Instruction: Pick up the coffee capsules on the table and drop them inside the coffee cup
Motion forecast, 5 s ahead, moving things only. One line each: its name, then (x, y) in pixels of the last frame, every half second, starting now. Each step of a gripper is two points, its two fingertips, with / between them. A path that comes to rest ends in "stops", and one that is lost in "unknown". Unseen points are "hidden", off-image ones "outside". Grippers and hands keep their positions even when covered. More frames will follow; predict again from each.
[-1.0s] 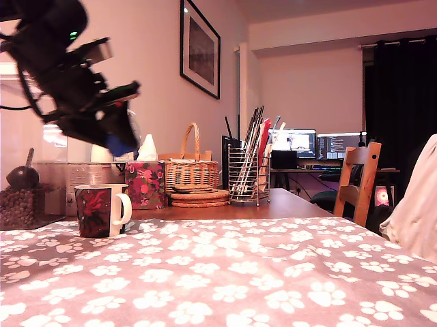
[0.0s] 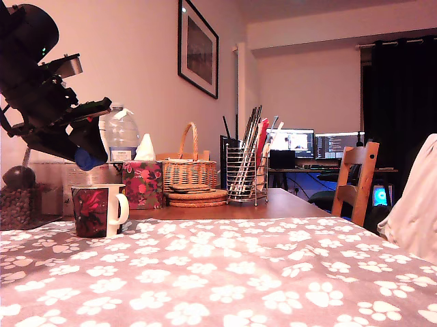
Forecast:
blue coffee capsule: (87, 157) (89, 148) (90, 157) (91, 166) (92, 173) hidden hidden hidden hidden hidden hidden
gripper: (89, 163)/(105, 160) (90, 157)/(105, 153) (95, 180)/(111, 176) (94, 181)/(109, 178) (93, 181)/(110, 178) (89, 182)/(114, 177) (101, 180)/(107, 179) (116, 157)/(117, 157) (107, 132)/(107, 132) (63, 126)/(63, 126) (10, 126)/(11, 126)

